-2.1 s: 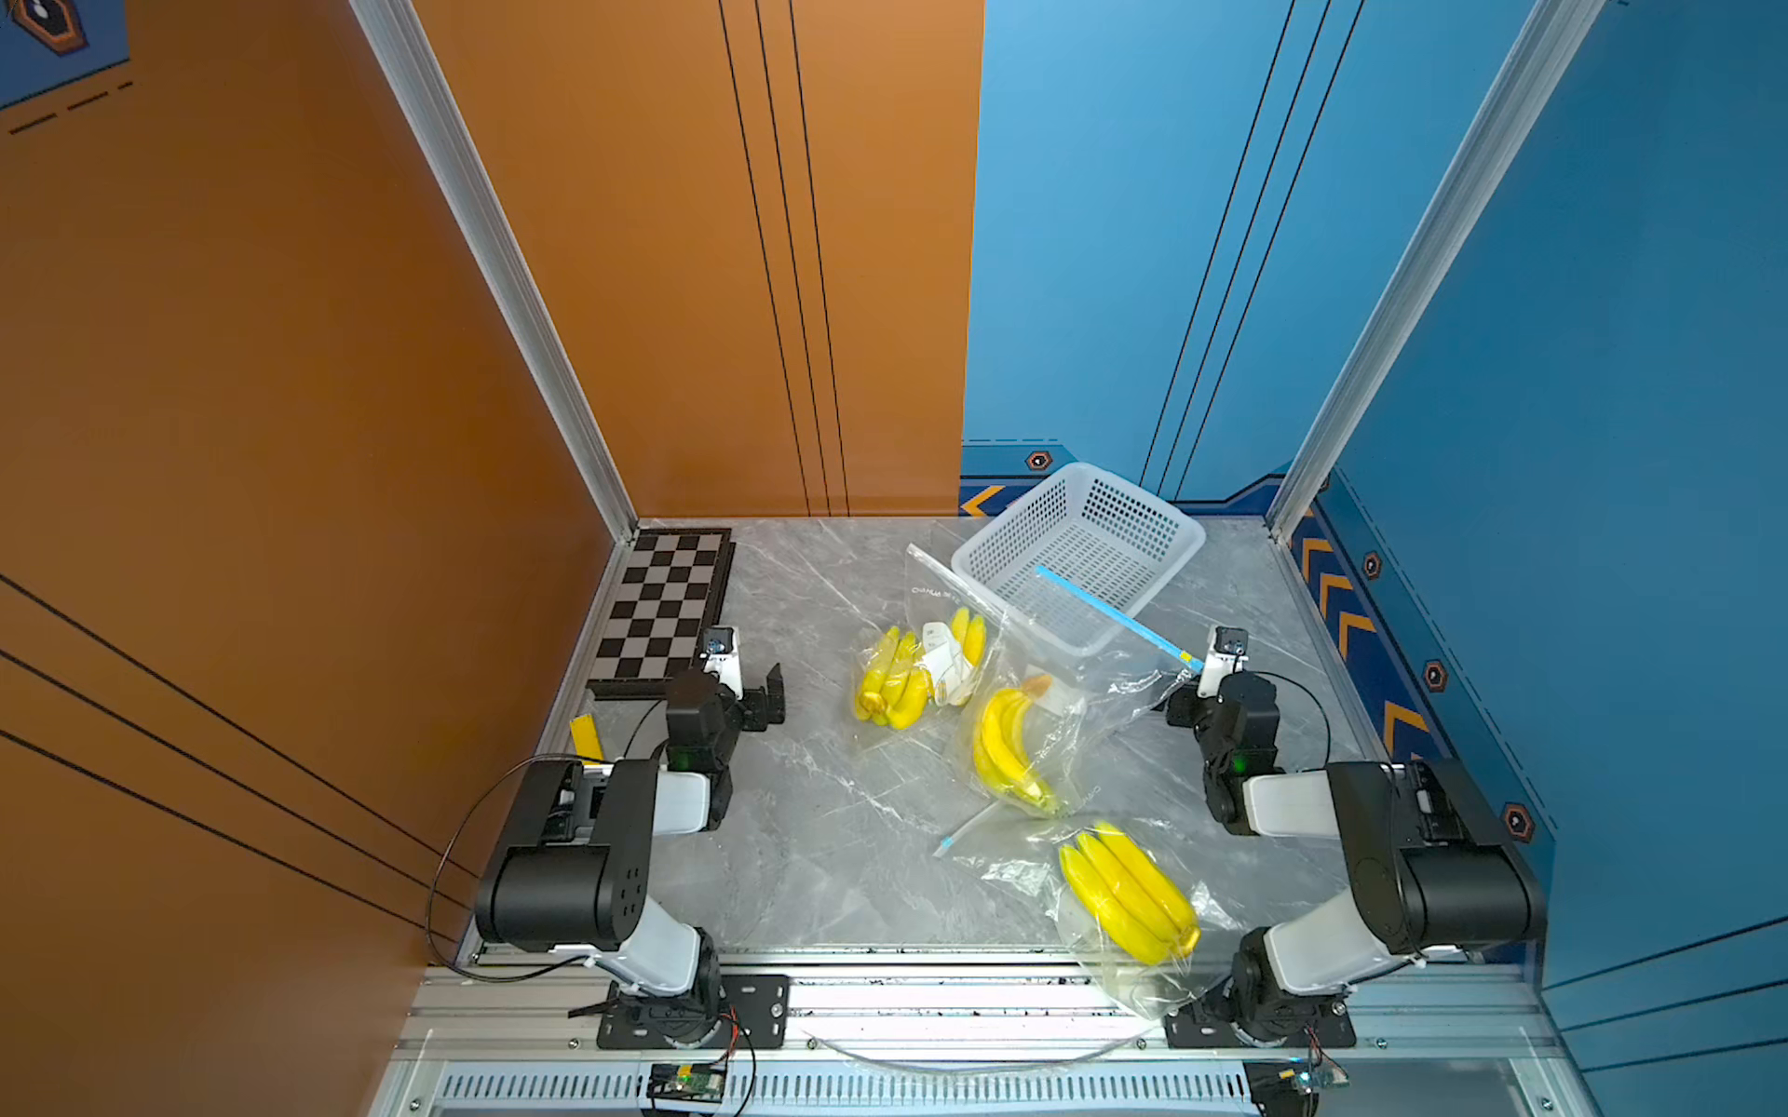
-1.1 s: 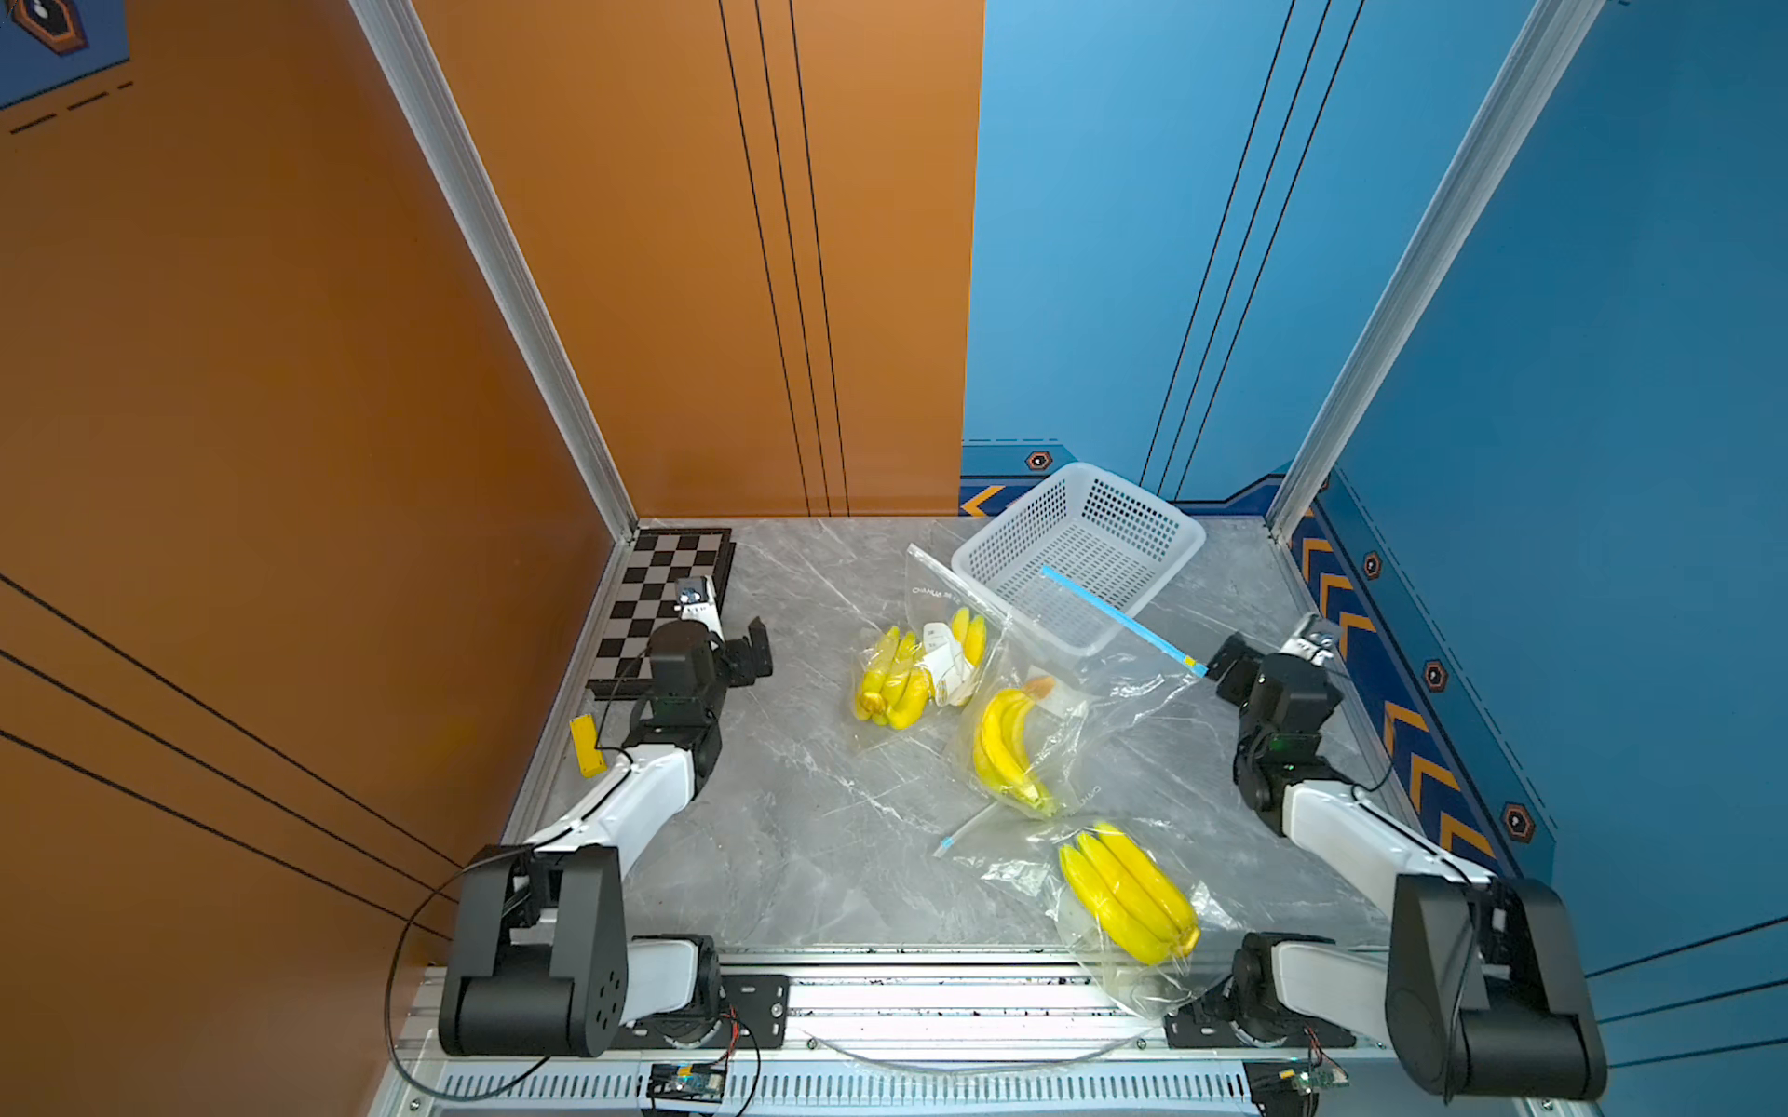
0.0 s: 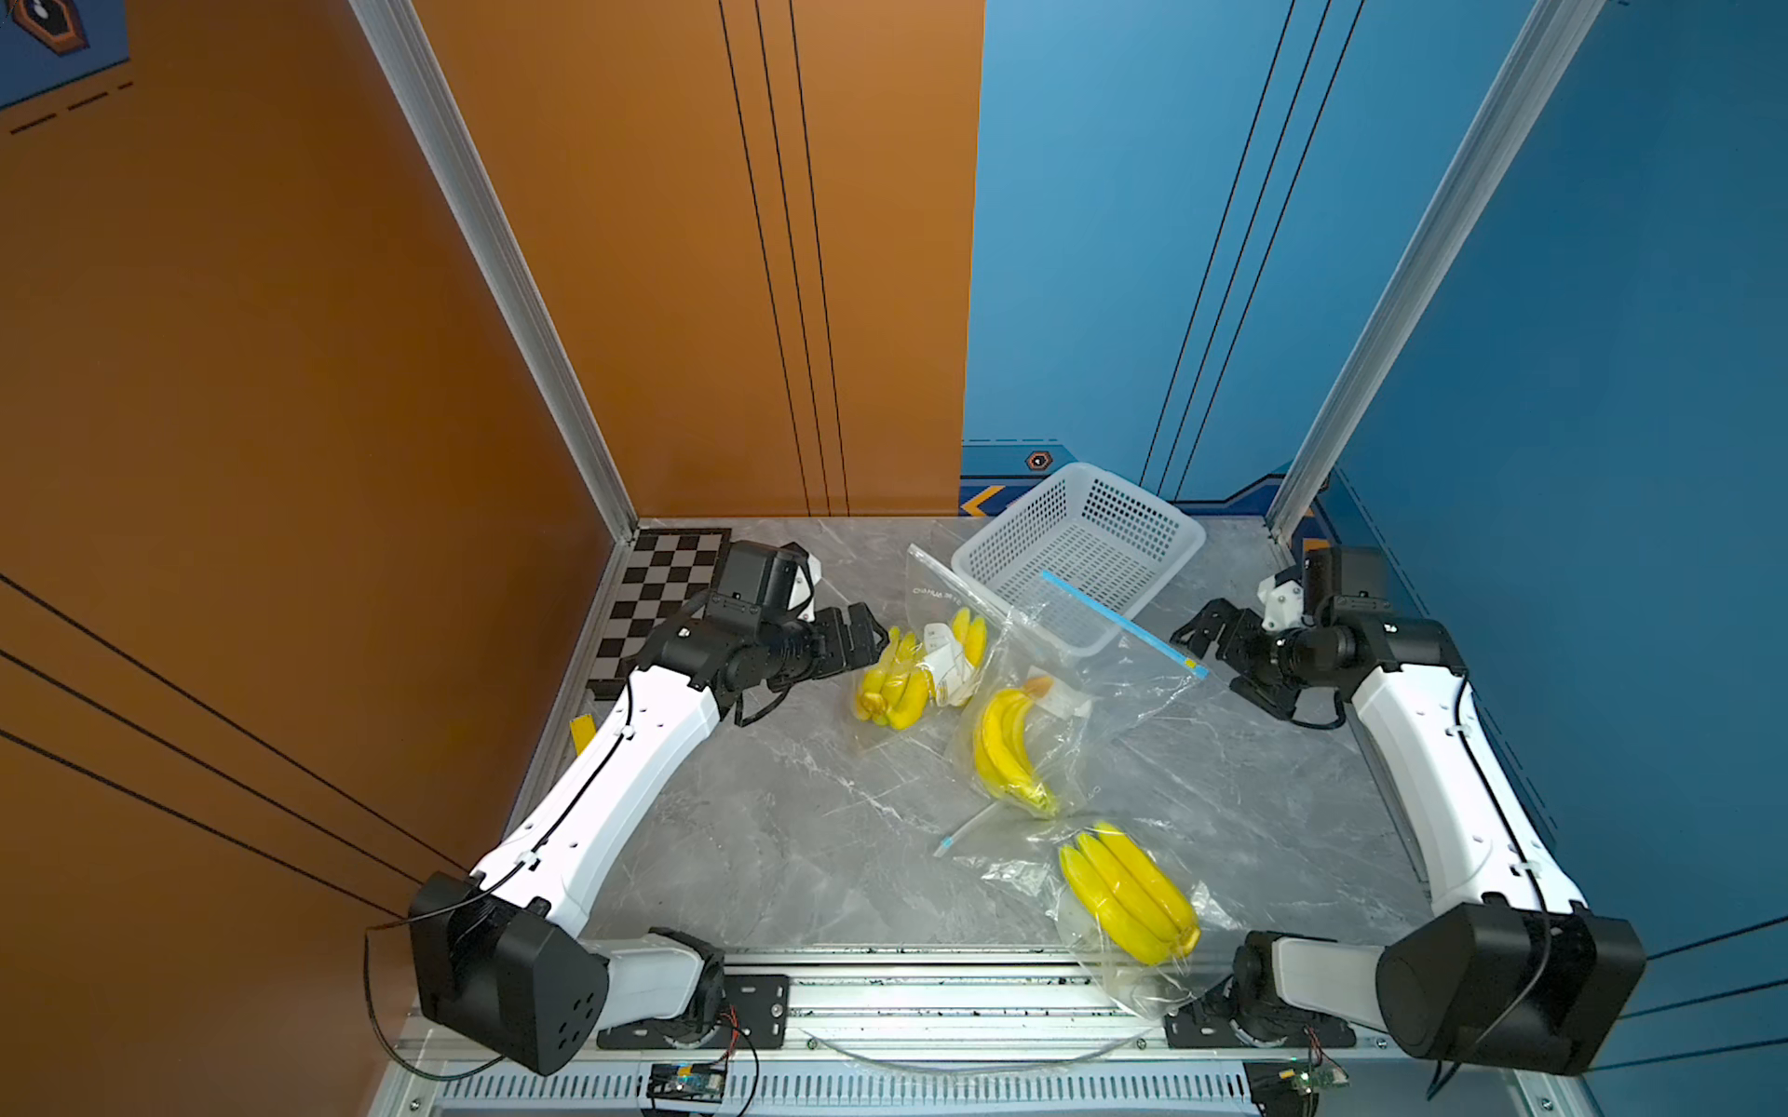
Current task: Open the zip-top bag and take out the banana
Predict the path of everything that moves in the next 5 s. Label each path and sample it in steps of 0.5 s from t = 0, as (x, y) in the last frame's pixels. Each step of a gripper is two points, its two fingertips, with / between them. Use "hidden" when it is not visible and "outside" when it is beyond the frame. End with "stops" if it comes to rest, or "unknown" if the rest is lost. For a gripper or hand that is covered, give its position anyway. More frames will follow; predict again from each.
clear zip-top bag with blue zipper: (1064, 698) (1064, 698) (1063, 698) (1062, 698) (1060, 697) (1045, 698) (1023, 707) (1010, 720) (993, 727) (967, 744) (977, 752)
yellow banana bunch: (1009, 746) (1009, 746) (1009, 746) (1009, 746) (1009, 746) (1003, 747) (998, 752) (1006, 760) (1001, 772) (982, 799) (986, 799)
robot's left gripper: (823, 659)/(886, 639) (828, 690)/(890, 672) (832, 694)/(894, 676) (834, 697)/(895, 678) (835, 697)/(897, 680) (836, 699)/(897, 681) (842, 657)/(904, 650) (901, 602)/(952, 646) (968, 590)/(1008, 667) (979, 603)/(1010, 675) (1014, 650)/(1029, 701)
robot's right gripper: (1174, 639)/(1231, 684) (1167, 681)/(1199, 711) (1176, 645)/(1196, 667) (1179, 644)/(1191, 658) (1180, 650)/(1189, 660) (1178, 660)/(1179, 661) (1096, 630)/(1097, 630) (1040, 636)/(1040, 634) (1026, 635)/(1027, 633) (1041, 658)/(1042, 656) (1037, 667)/(1037, 665)

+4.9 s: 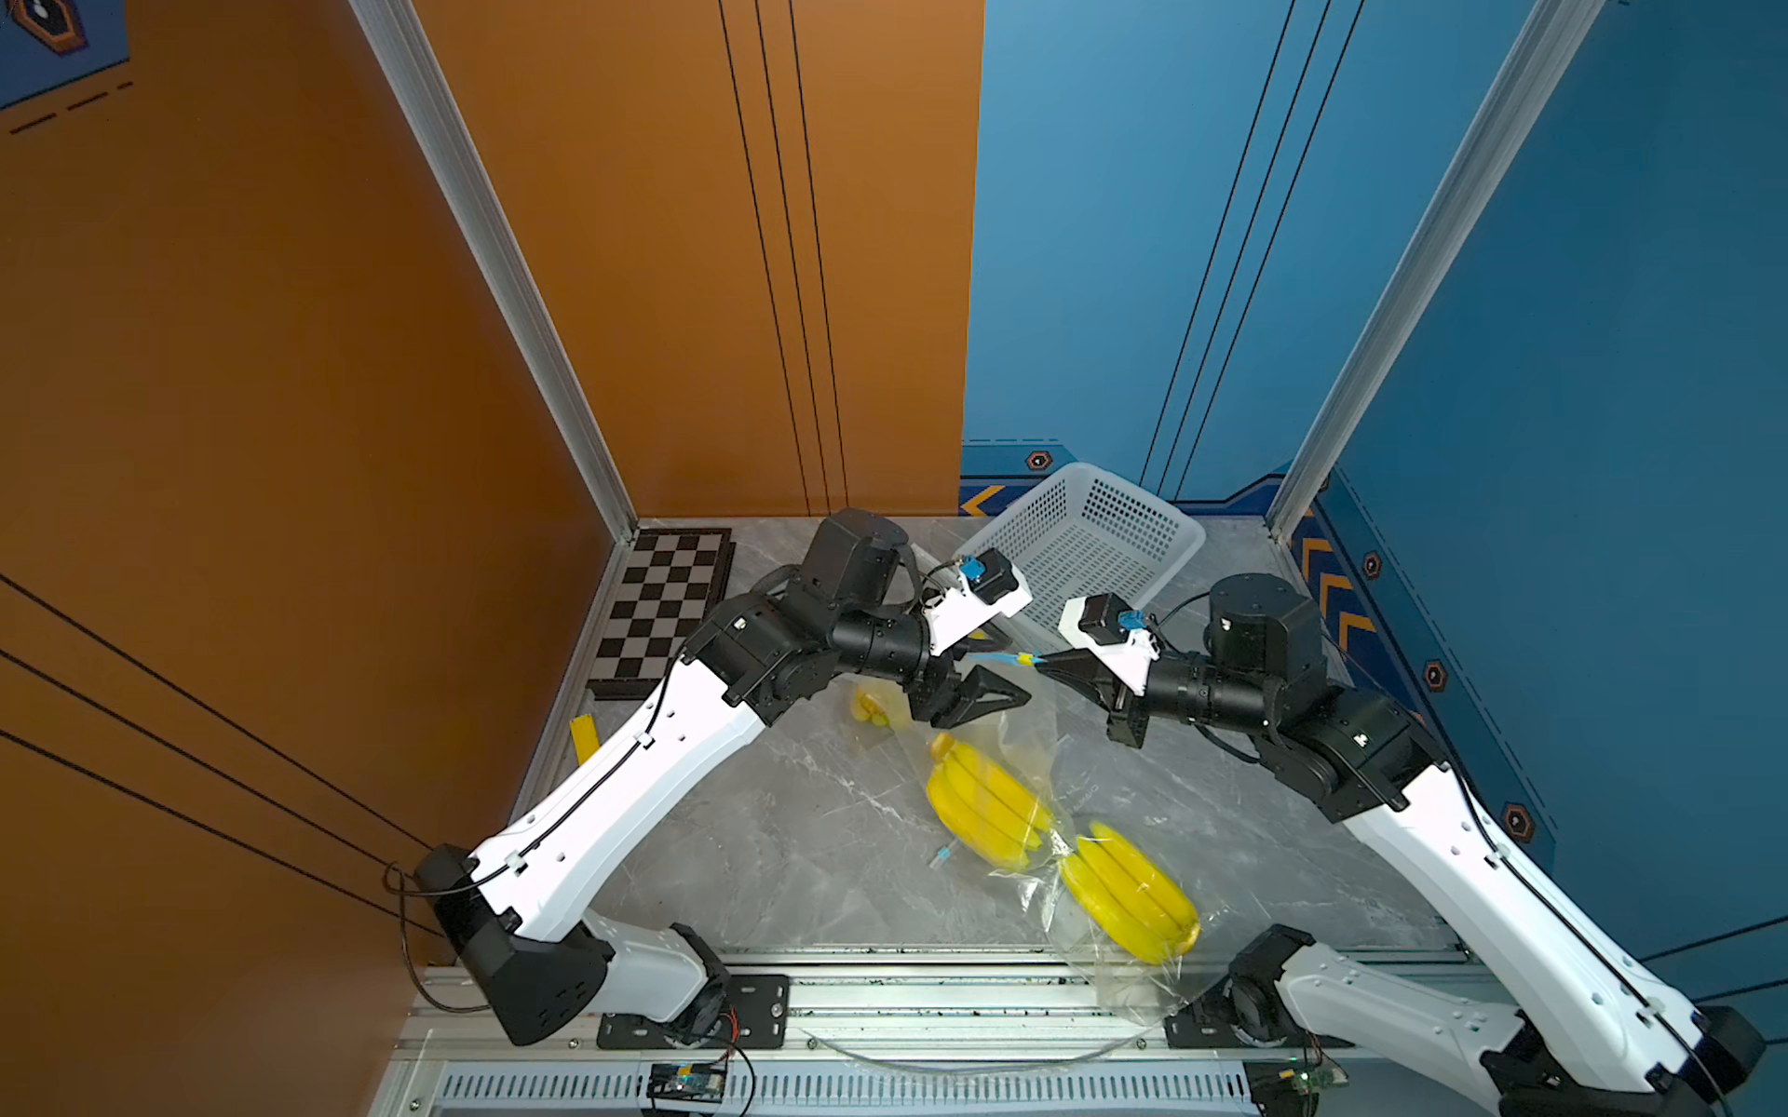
clear zip-top bag with blue zipper: (978, 751) (975, 754) (964, 760) (961, 760) (948, 743) (977, 734) (986, 734) (966, 744) (953, 753) (944, 760) (935, 767)
yellow banana bunch: (986, 799) (986, 799) (992, 801) (989, 799) (963, 794) (981, 788) (986, 793) (944, 809) (928, 815) stops
robot's left gripper: (1010, 647)/(1027, 700) (1023, 661)/(1029, 695) (1030, 671)/(1031, 678) (1000, 668)/(1001, 675) (941, 665)/(943, 672) (886, 688)/(889, 695) (868, 700)/(871, 706) (862, 703)/(865, 710) (917, 733)/(919, 740) (909, 732)/(911, 740) (900, 725)/(901, 733)
robot's right gripper: (1037, 666)/(1038, 664) (1036, 668)/(1037, 666) (1034, 672)/(1035, 670) (1034, 665)/(1035, 663) (1052, 643)/(1053, 641) (1089, 637)/(1091, 635) (1096, 632)/(1097, 630) (1094, 636)/(1107, 620) (1058, 639)/(1097, 596) (999, 678)/(1023, 614) (953, 657)/(953, 646)

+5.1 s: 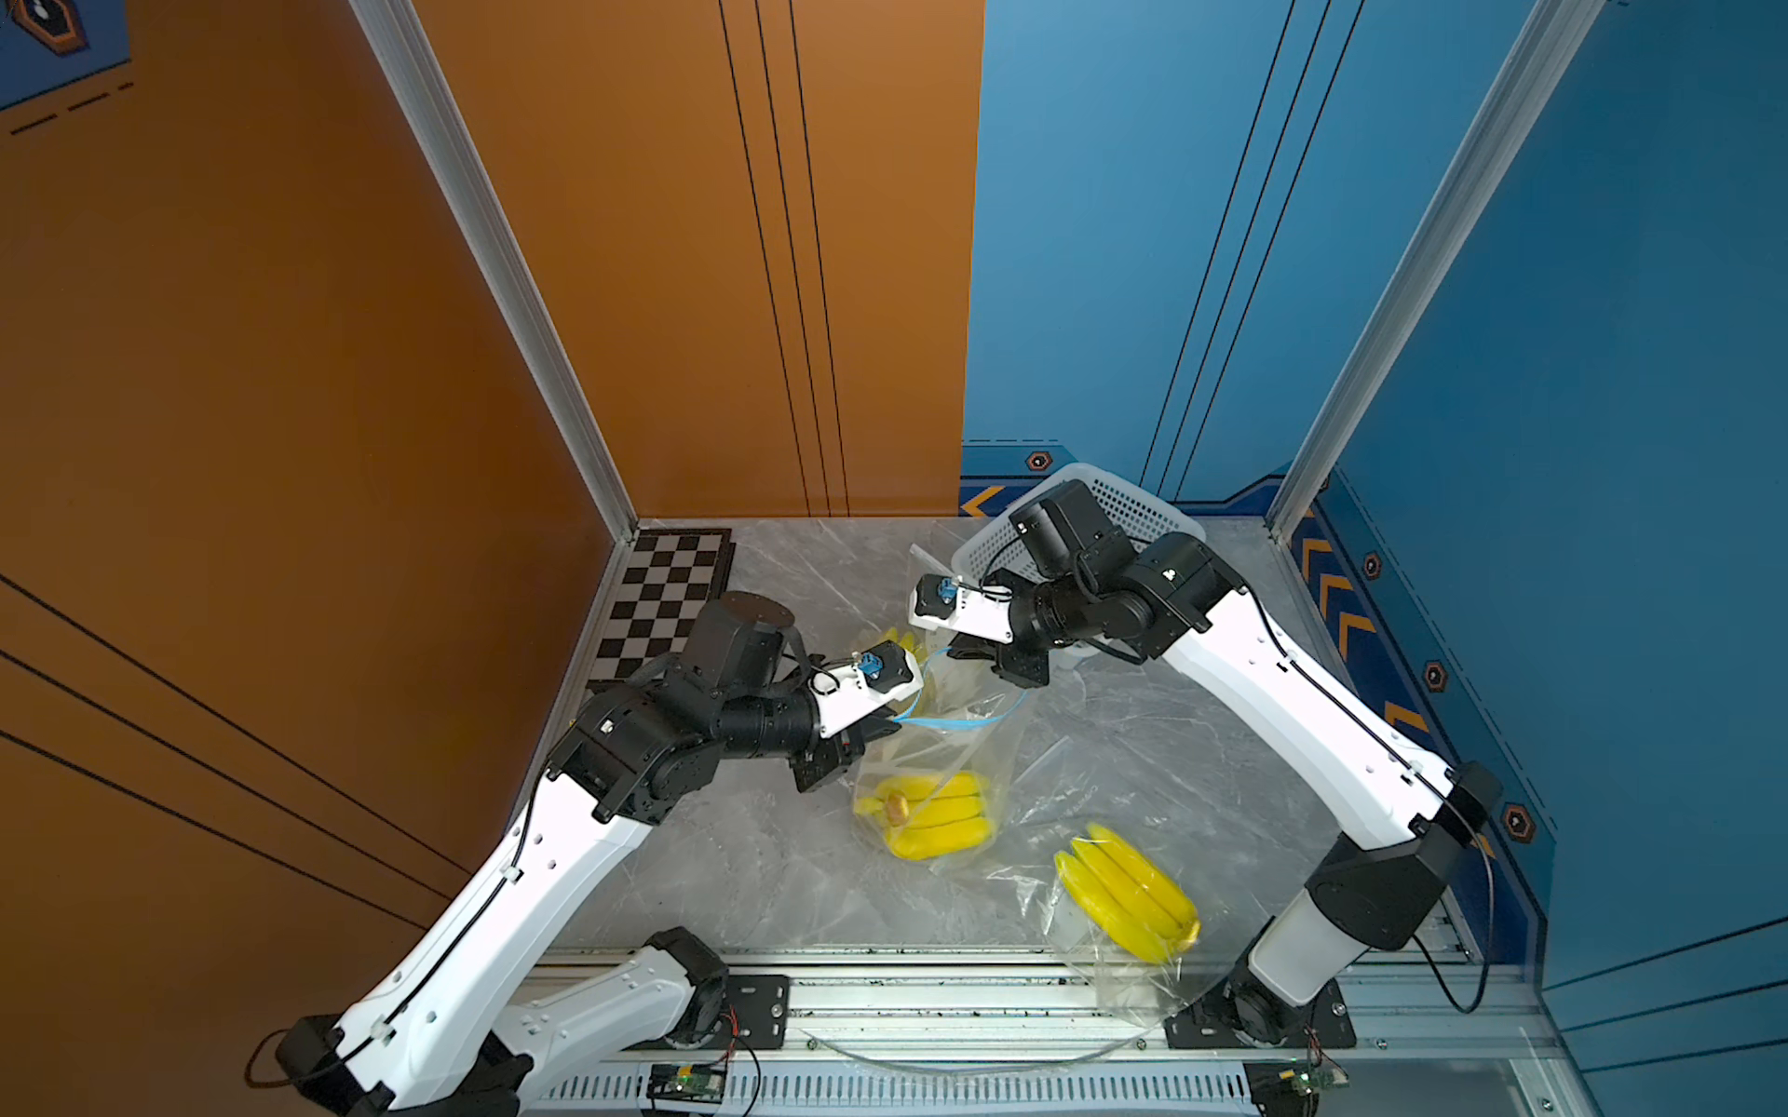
clear zip-top bag with blue zipper: (933, 768) (965, 660) (943, 692) (929, 712) (953, 710) (965, 711) (962, 714) stops
yellow banana bunch: (930, 813) (962, 711) (951, 743) (934, 757) stops
robot's left gripper: (893, 716)/(897, 729) (774, 586)/(850, 626) (825, 628)/(886, 602) (827, 721)/(890, 685) (883, 703)/(885, 702) (977, 678)/(979, 678) (968, 679)/(970, 678) (906, 665)/(937, 655) (827, 708)/(856, 691) (851, 731)/(876, 716) (872, 750)/(896, 737)
robot's right gripper: (952, 653)/(952, 651) (969, 532)/(970, 531) (940, 587)/(942, 587) (929, 620)/(931, 621) (1008, 638)/(1009, 639) (1042, 613)/(1064, 621) (972, 678)/(974, 678) (959, 709)/(961, 709) (948, 710)/(955, 711) (920, 706)/(933, 707) (938, 700)/(951, 702)

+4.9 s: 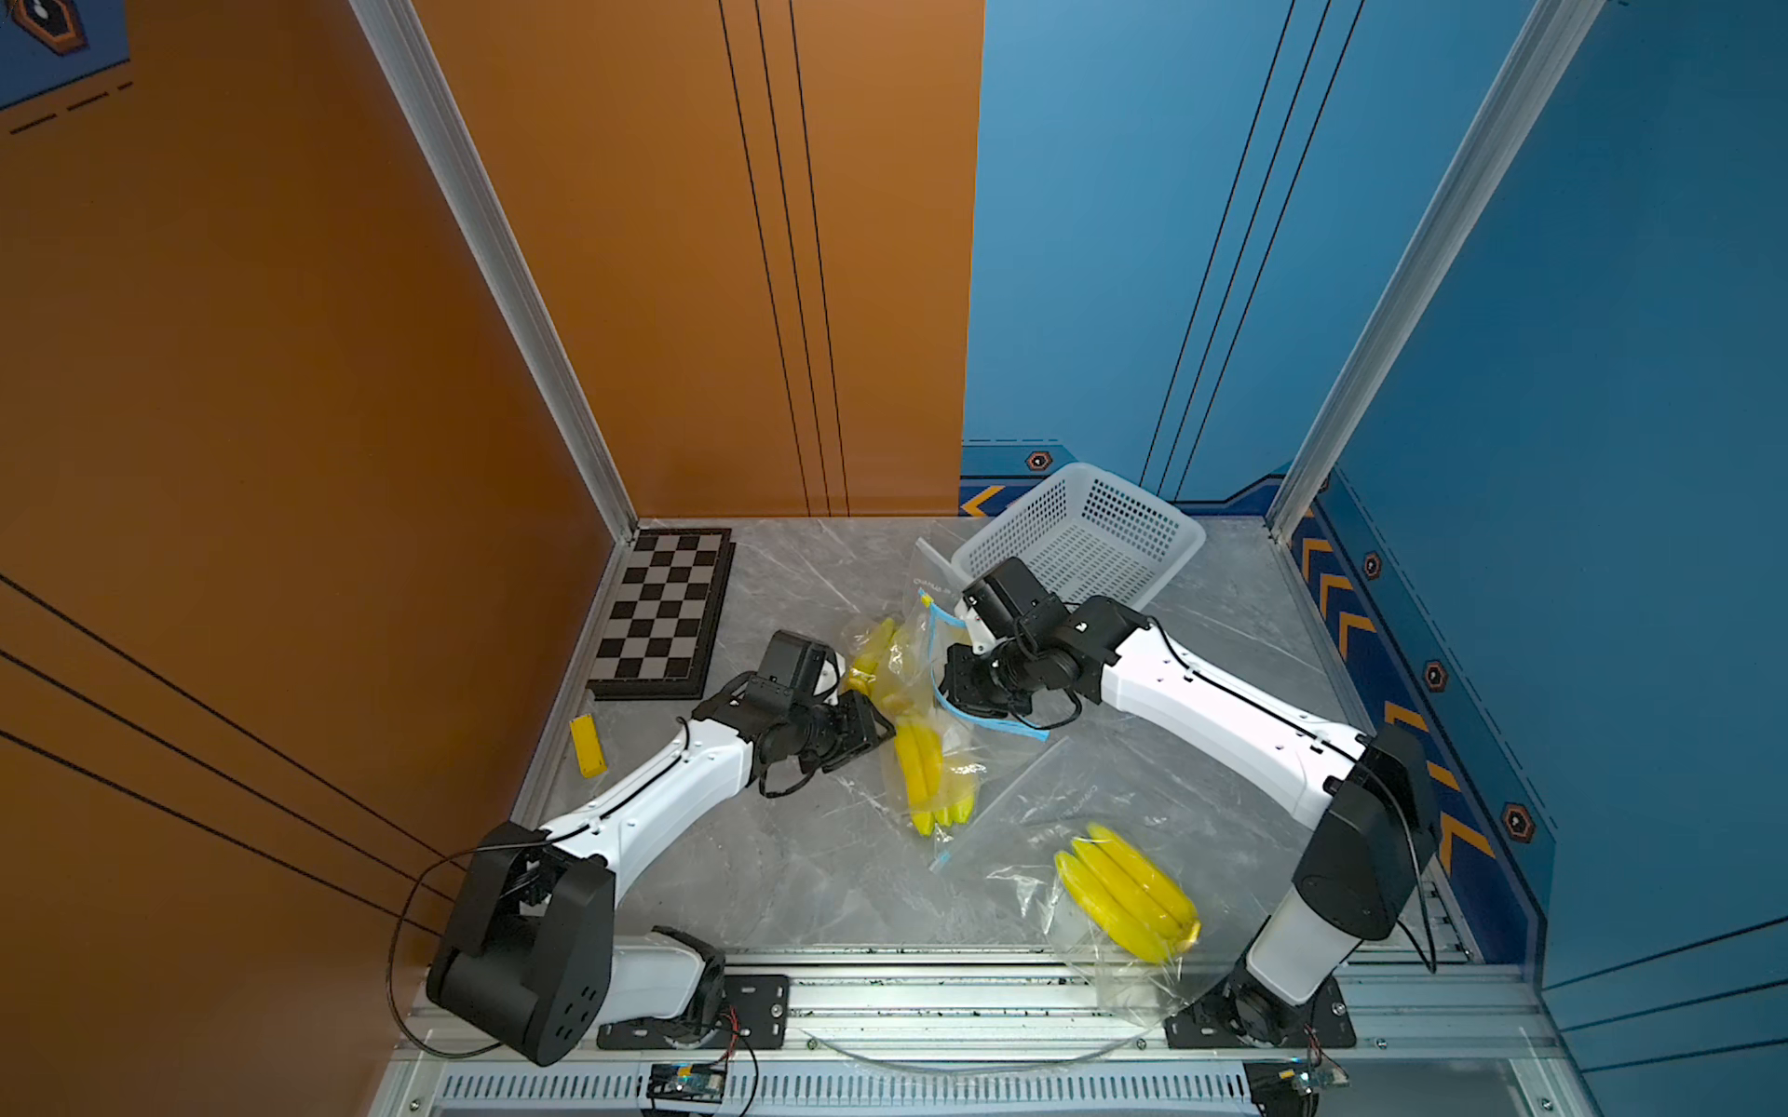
clear zip-top bag with blue zipper: (950, 718) (952, 715) (949, 720) (947, 721) (942, 724) (929, 730) (916, 735) (911, 735) (912, 731) (913, 727) (930, 725)
yellow banana bunch: (933, 771) (933, 768) (930, 768) (930, 768) (927, 769) (911, 762) (895, 754) (891, 754) (896, 758) (901, 762) (913, 755)
robot's left gripper: (870, 745)/(894, 732) (892, 742)/(893, 741) (892, 691)/(910, 684) (876, 655)/(905, 629) (909, 677)/(915, 672) (917, 651)/(918, 650) (940, 653)/(942, 652) (1003, 666)/(1005, 666) (1001, 641)/(1003, 640) (957, 640)/(959, 640) (997, 723)/(999, 723)
robot's right gripper: (935, 701)/(948, 704) (937, 700)/(951, 703) (924, 698)/(932, 699) (899, 710)/(905, 711) (900, 707)/(904, 708) (914, 728)/(915, 728) (937, 770)/(938, 769) (942, 732)/(943, 733) (1010, 732)/(1012, 732) (972, 736)/(974, 736) (987, 803)/(989, 803)

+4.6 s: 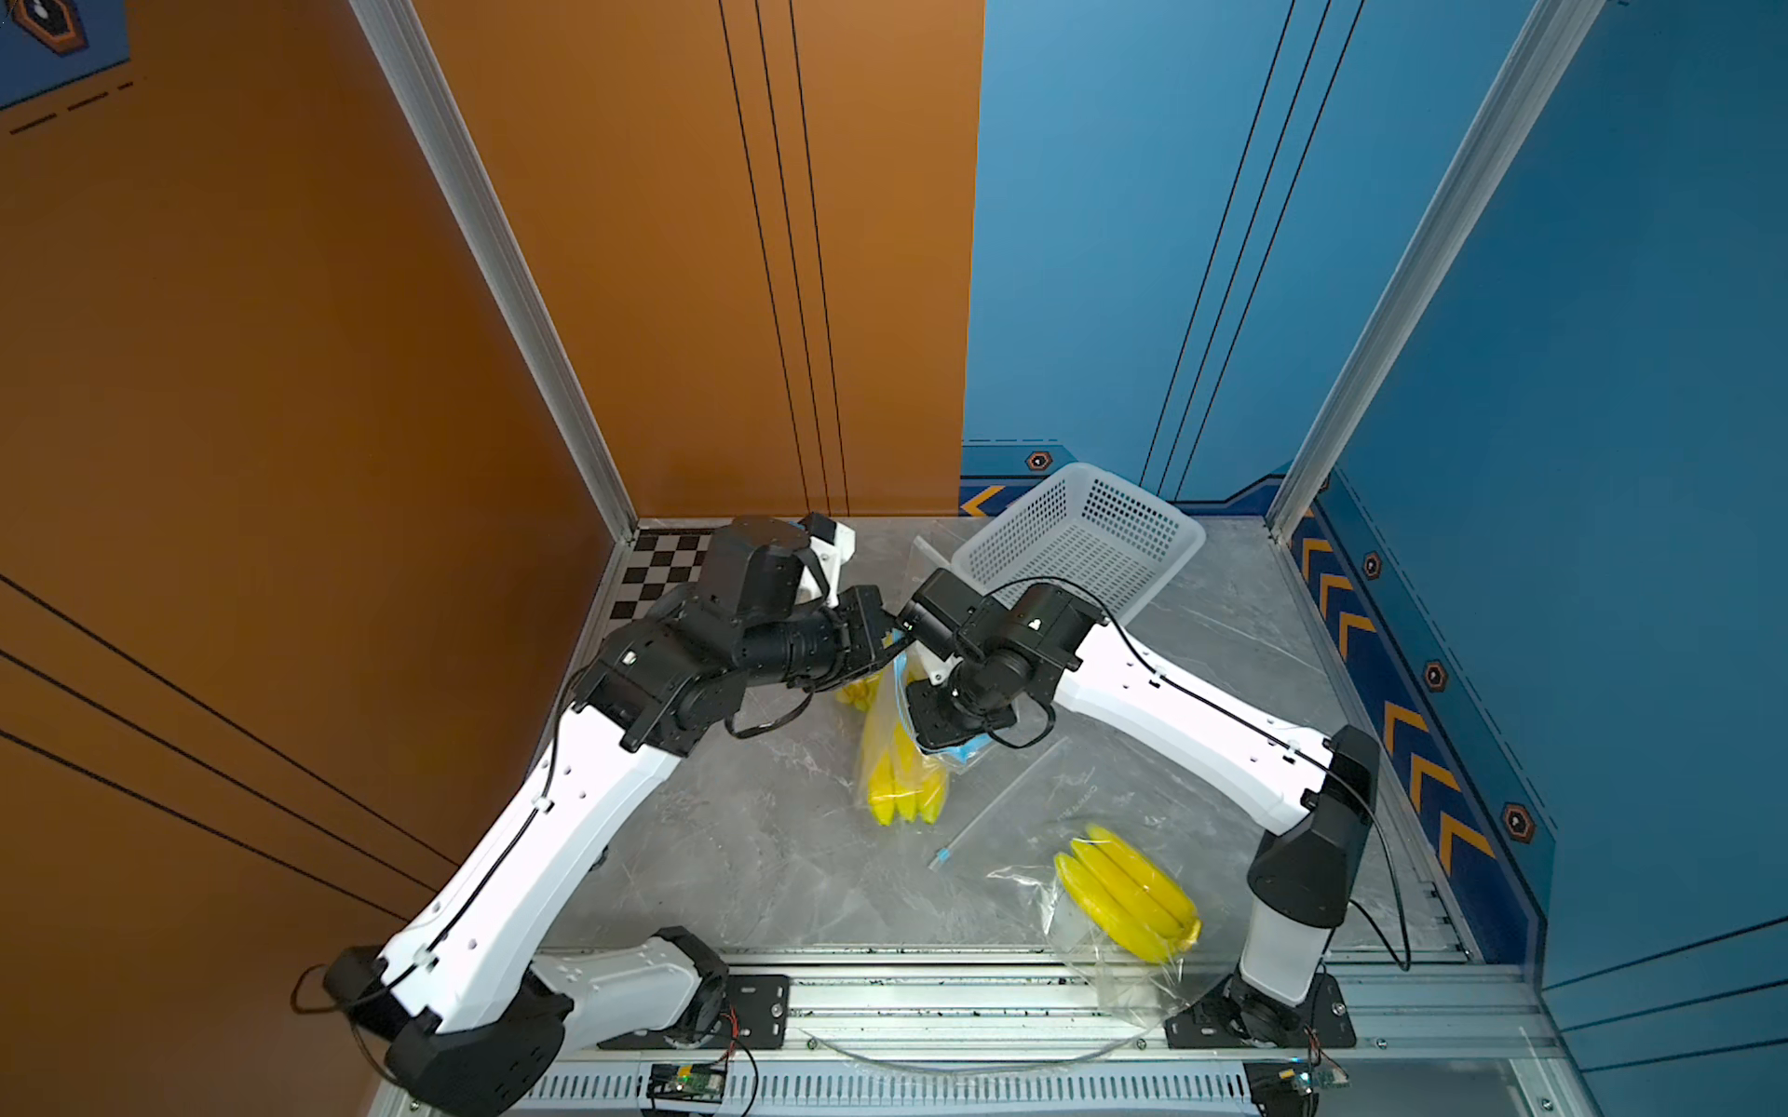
clear zip-top bag with blue zipper: (913, 726) (934, 725) (954, 724) (981, 726) (1009, 732) (1011, 734) (1011, 734) (1009, 734) (1000, 718) (997, 639) (1000, 665)
yellow banana bunch: (902, 762) (915, 753) (928, 743) (946, 736) (968, 734) (972, 734) (972, 732) (972, 732) (972, 712) (967, 626) (964, 667)
robot's left gripper: (916, 635)/(918, 634) (1003, 746)/(1005, 746) (1038, 690)/(1040, 690) (1053, 684)/(1054, 683) (936, 672)/(965, 656) (912, 757)/(945, 742) (899, 743)/(934, 715) (921, 729)/(937, 715) (933, 687)/(934, 686) (944, 581)/(945, 581) (909, 637)/(910, 636)
robot's right gripper: (929, 737)/(931, 737) (991, 812)/(996, 812) (989, 745)/(995, 748) (997, 721)/(1001, 724) (1037, 746)/(1041, 748) (1042, 744)/(1046, 747) (1038, 749)/(1042, 751) (1034, 751)/(1038, 753) (1016, 732)/(1027, 739) (985, 671)/(1001, 689) (999, 680)/(1015, 695)

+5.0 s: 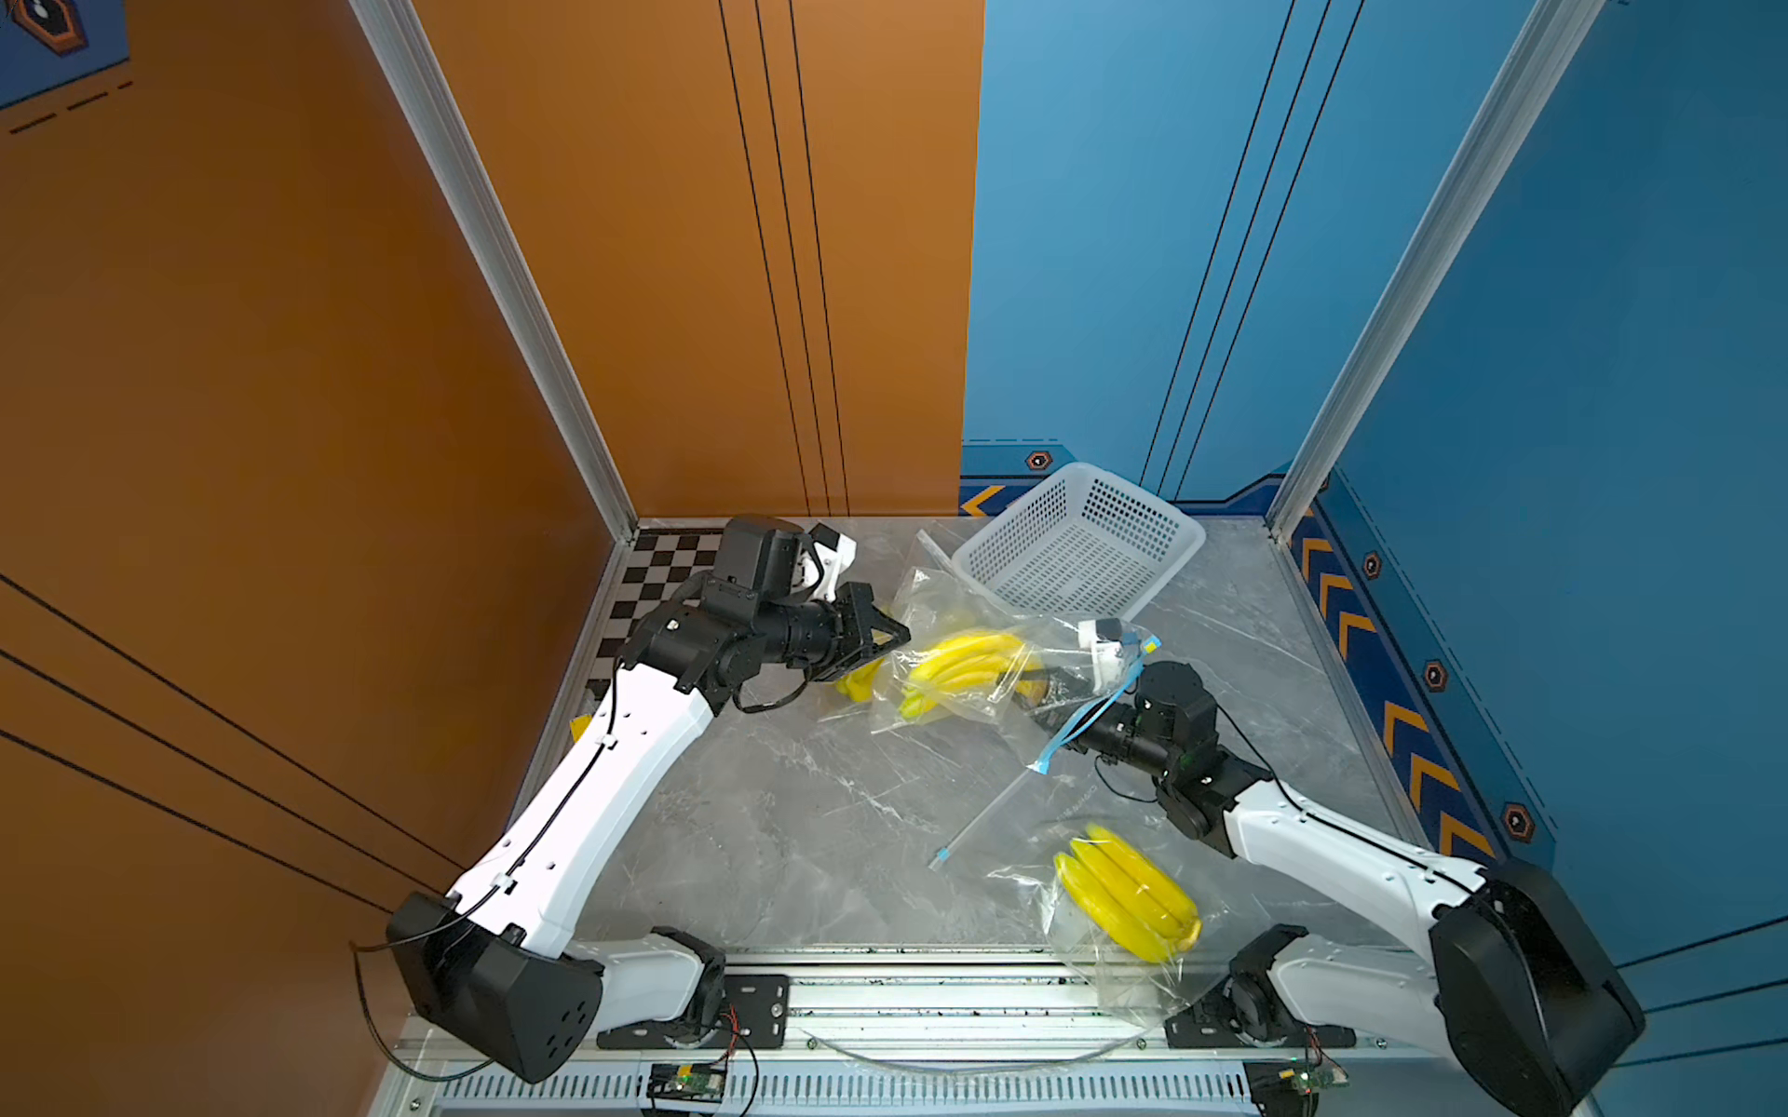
clear zip-top bag with blue zipper: (1000, 665) (1015, 665) (1030, 665) (1031, 672) (1014, 680) (972, 672) (930, 665) (866, 712) (870, 762) stops
yellow banana bunch: (964, 667) (984, 662) (1003, 656) (1013, 664) (1018, 676) (1035, 666) (1052, 655) (1112, 665) (1085, 563) (1031, 545) (1036, 557)
robot's left gripper: (909, 637)/(910, 636) (916, 670)/(918, 669) (912, 662)/(913, 661) (905, 655)/(906, 654) (887, 653)/(888, 652) (837, 651)/(839, 650) (803, 650)/(804, 649) (755, 663)/(757, 662) (771, 697)/(773, 696) stops
robot's right gripper: (999, 680)/(1015, 695) (1021, 683)/(1038, 693) (1040, 664)/(1062, 672) (1051, 678)/(1065, 682) (1047, 716)/(1058, 719) (1039, 754)/(1049, 760) (1085, 723)/(1097, 728) (1162, 719)/(1176, 724) (1117, 584)/(1129, 589) (1071, 581)/(1082, 585) (1059, 580)/(1089, 591)

